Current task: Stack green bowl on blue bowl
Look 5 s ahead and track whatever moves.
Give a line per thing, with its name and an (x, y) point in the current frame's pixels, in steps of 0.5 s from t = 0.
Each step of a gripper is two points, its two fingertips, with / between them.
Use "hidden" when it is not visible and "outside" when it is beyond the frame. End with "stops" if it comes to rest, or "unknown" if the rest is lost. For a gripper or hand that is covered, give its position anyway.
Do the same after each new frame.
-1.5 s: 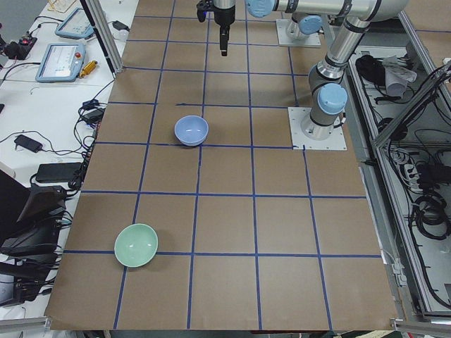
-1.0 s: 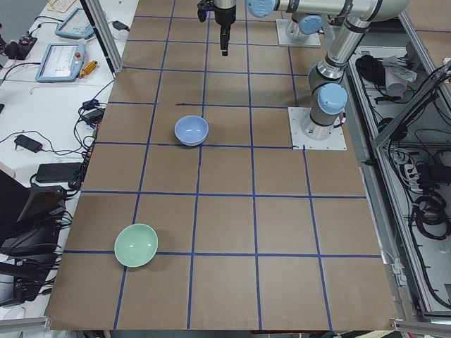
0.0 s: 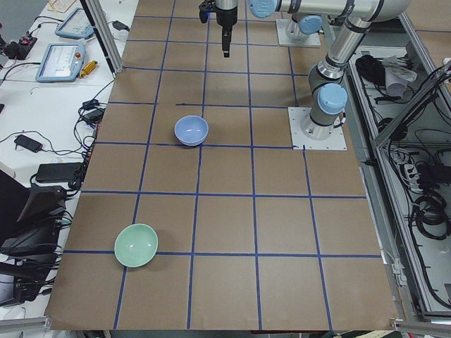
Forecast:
black robot gripper: (226, 57)/(226, 54) (225, 60)/(225, 56) (224, 64)/(224, 59) (209, 93)/(212, 88) (194, 122)/(199, 117) (182, 151)/(189, 147) (174, 182)/(182, 178) (166, 212)/(175, 209) (157, 227)/(167, 224) (149, 235)/(159, 232) (149, 238)/(159, 236)

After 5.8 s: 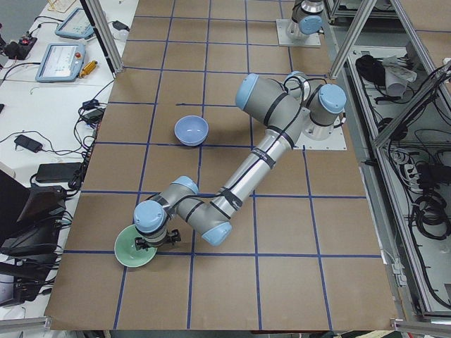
green bowl: (136, 245) (136, 245) (137, 248) (138, 252) (137, 251) (134, 239) (134, 210) (136, 173) (150, 143) (167, 124) (177, 123)
black robot gripper: (150, 244)/(160, 242) (151, 247)/(159, 245) (153, 247)/(159, 246) (154, 247)/(159, 246) (155, 243)/(158, 242) (152, 231)/(155, 230) (151, 203)/(155, 201) (152, 166)/(155, 164) (164, 136)/(166, 134) (178, 117)/(180, 114) (186, 115)/(187, 112)

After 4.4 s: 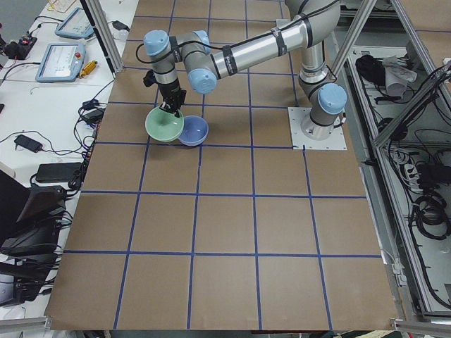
green bowl: (164, 124) (174, 123) (184, 122) (189, 124) (190, 127) stops
black robot gripper: (175, 117)/(178, 114) (183, 116)/(185, 113) (191, 115)/(193, 111) (195, 115)/(197, 111) (196, 116)/(198, 111) (194, 106)/(196, 101) (196, 95)/(198, 90) (205, 79)/(206, 75) (213, 64)/(214, 59) (217, 57)/(217, 53) (217, 57)/(217, 53)

